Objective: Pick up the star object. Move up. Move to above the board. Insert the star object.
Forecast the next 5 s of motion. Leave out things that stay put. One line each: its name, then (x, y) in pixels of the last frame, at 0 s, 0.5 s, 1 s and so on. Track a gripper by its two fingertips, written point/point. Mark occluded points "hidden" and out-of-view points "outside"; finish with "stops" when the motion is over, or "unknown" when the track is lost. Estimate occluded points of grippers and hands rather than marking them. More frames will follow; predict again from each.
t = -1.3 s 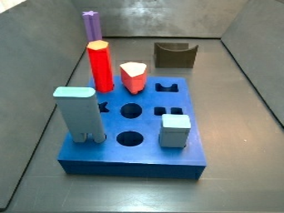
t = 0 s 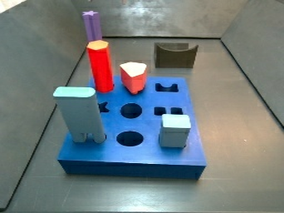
purple star peg: (95, 36) (95, 36) (94, 36) (94, 36) (93, 36) (93, 36) (91, 33) (90, 26) (90, 17) (89, 4) (91, 0)
gripper: (123, 4)/(93, 2) (105, 11)/(75, 8) (102, 18)/(72, 16) (106, 26)/(78, 25) (99, 27)/(86, 26) (98, 27)/(86, 27) (96, 26)/(83, 25) (94, 13)/(81, 12) outside outside outside

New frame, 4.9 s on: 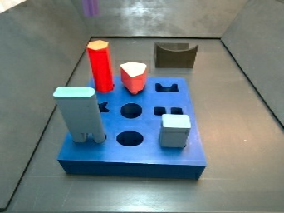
purple star peg: (88, 0) (103, 1) (117, 3) (132, 4) (125, 16) (118, 28) (112, 42) (104, 65) (101, 75) (100, 83) (99, 91)
blue shape board: (134, 125) (134, 125) (134, 125) (134, 125) (134, 125) (134, 125) (134, 125) (134, 125) (135, 127) (137, 128) (138, 130)
gripper: outside outside outside outside outside outside (122, 24)/(97, 22) (115, 54)/(96, 49) (96, 58)/(79, 51) (93, 62)/(78, 54) (106, 82)/(95, 73)

